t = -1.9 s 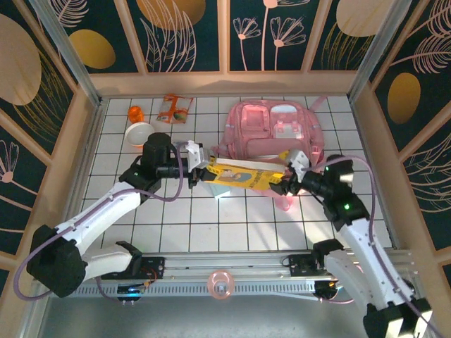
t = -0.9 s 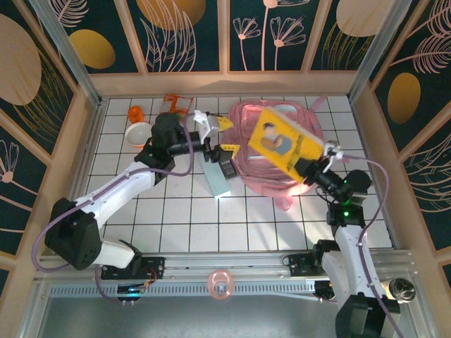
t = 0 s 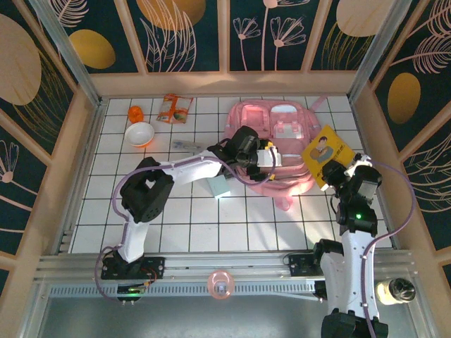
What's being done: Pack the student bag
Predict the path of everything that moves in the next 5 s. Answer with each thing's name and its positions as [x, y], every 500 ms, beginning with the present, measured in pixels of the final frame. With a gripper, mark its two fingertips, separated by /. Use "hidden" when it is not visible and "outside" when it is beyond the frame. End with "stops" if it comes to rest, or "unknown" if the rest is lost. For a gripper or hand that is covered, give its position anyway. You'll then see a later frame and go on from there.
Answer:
yellow book: [329, 157] [326, 158] [319, 156] [324, 149] [328, 156] [298, 169] [276, 159] [266, 153] [260, 147] [254, 142] [253, 142]
pink backpack: [273, 147] [272, 147] [264, 154] [252, 159] [252, 155] [253, 152] stops
light blue pencil case: [214, 174] [214, 174] [199, 178] [188, 182] stops
small gray calculator: [228, 169] [228, 169] hidden hidden [204, 180] stops
robot's left gripper: [272, 150]/[272, 174] [273, 156]/[273, 173] [257, 174]/[257, 174] [248, 171]/[248, 171] [251, 136]/[251, 136] [253, 129]/[253, 129] [254, 126]/[254, 126] [254, 125]/[254, 125] [255, 123]/[255, 123] [251, 121]/[251, 121] [249, 120]/[250, 120]
robot's right gripper: [328, 162]/[331, 164] [327, 163]/[329, 165] [321, 162]/[323, 163] [321, 153]/[323, 154] [333, 166]/[334, 169] [304, 174]/[304, 177] [277, 166]/[277, 169] [275, 155]/[275, 157] [262, 146]/[261, 149] [260, 146]/[261, 160] [263, 152]/[267, 171]

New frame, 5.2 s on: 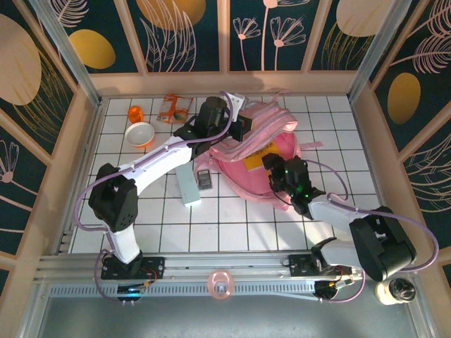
robot's left gripper: [250, 120]/[250, 120] [251, 121]/[251, 121] [250, 120]/[250, 121] [249, 120]/[249, 120] [249, 159]/[249, 159] [251, 174]/[252, 179] [208, 133]/[220, 136] [188, 164]/[198, 160] [187, 169]/[197, 165] [190, 164]/[199, 164] [203, 168]/[212, 173]
robot's right gripper: [264, 158]/[267, 172] [260, 160]/[263, 170] [254, 152]/[257, 161] [275, 150]/[281, 160] [293, 150]/[306, 158] [287, 154]/[302, 158] [256, 157]/[272, 144] [241, 197]/[244, 178] [244, 198]/[246, 187] [255, 163]/[255, 163] [267, 156]/[267, 155]

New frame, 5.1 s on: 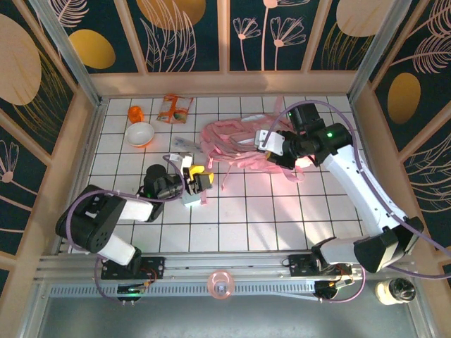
pink backpack: [252, 143] [252, 143] [252, 143] [251, 143] [246, 141] [243, 142] [242, 143] [242, 144] stops
robot's left gripper: [204, 168]/[212, 174] [209, 166]/[217, 173] [214, 163]/[218, 166] [216, 165]/[216, 165] [221, 165]/[221, 165] [227, 170]/[228, 170] [230, 172]/[230, 172] [230, 172]/[230, 172] [230, 173]/[230, 173] [232, 174]/[232, 174] [246, 179]/[249, 184]
robot's right gripper: [267, 155]/[267, 155] [267, 154]/[267, 154] [267, 154]/[267, 153] [267, 153]/[267, 153] [258, 159]/[258, 159] [247, 162]/[247, 162] [249, 166]/[263, 158] [268, 183]/[278, 194] [270, 176]/[273, 184] [267, 176]/[267, 176] [258, 176]/[258, 176]

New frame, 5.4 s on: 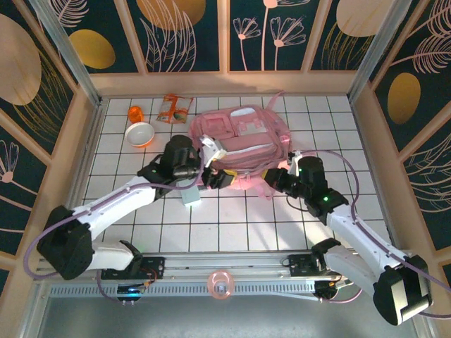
pink backpack: [240, 147] [239, 151] [239, 150] [240, 149] [240, 149] [240, 149] [239, 149] [238, 151] [237, 152] [250, 152] [263, 151]
robot's left gripper: [226, 156]/[236, 174] [225, 163]/[230, 188] [233, 177]/[233, 177] [233, 176]/[233, 176] [233, 176]/[233, 177] [233, 176]/[233, 176] [232, 176]/[232, 176] [229, 173]/[231, 178] [204, 166]/[218, 169] [210, 171]/[224, 169] [215, 154]/[228, 151]
robot's right gripper: [264, 175]/[264, 175] [264, 179]/[264, 179] [267, 177]/[268, 177] [263, 171]/[272, 172] [246, 173]/[253, 174] [250, 173]/[251, 174] [249, 176]/[249, 176] [268, 175]/[268, 175] [263, 186]/[263, 186] [252, 196]/[252, 196] [239, 195]/[239, 195]

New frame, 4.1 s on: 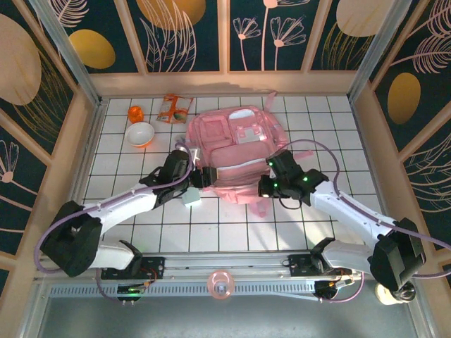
pink backpack: [237, 153] [253, 152] [263, 151] [262, 151] [261, 151] [256, 150] [256, 151] [256, 151] [255, 152] stops
robot's left gripper: [201, 172]/[215, 172] [214, 164]/[227, 161] [211, 159]/[223, 155] [225, 184]/[232, 176] [231, 182]/[231, 182] [219, 172]/[219, 172] [205, 155]/[218, 155] [234, 170]/[240, 189] [242, 175]/[243, 179] [236, 173]/[236, 173] [231, 164]/[237, 181]
robot's right gripper: [261, 189]/[261, 189] [249, 197]/[249, 197] [238, 195]/[238, 195] [237, 194]/[237, 194] [239, 194]/[239, 194] [269, 190]/[269, 190] [264, 191]/[264, 191] [263, 190]/[263, 190] [263, 189]/[263, 189] [289, 180]/[289, 180] [299, 169]/[307, 175]

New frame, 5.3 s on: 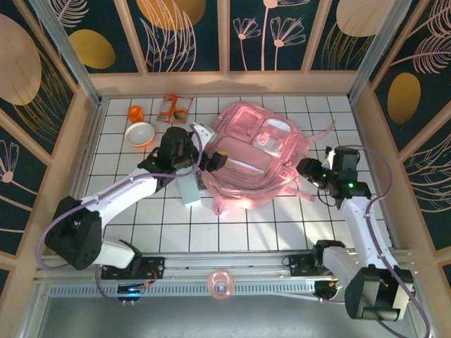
pink backpack: [252, 154] [252, 154] [252, 155] [247, 157] [247, 158] [247, 158] [247, 158] [247, 157] [244, 157] [241, 158] [240, 158]
robot's left gripper: [211, 139]/[227, 154] [212, 155]/[225, 158] [213, 174]/[224, 179] [203, 173]/[218, 181] [229, 161]/[233, 180] [236, 165]/[233, 185] [237, 167]/[232, 187] [235, 172]/[234, 172] [228, 163]/[228, 164] [228, 157]/[228, 158] [229, 157]/[229, 158]
robot's right gripper: [299, 166]/[308, 172] [275, 177]/[283, 182] [263, 191]/[271, 195] [256, 192]/[266, 196] [274, 174]/[286, 179] [272, 176]/[284, 180] [271, 176]/[283, 179] [281, 164]/[292, 164] [278, 162]/[288, 156] [279, 159]/[286, 153] [273, 162]/[278, 159]

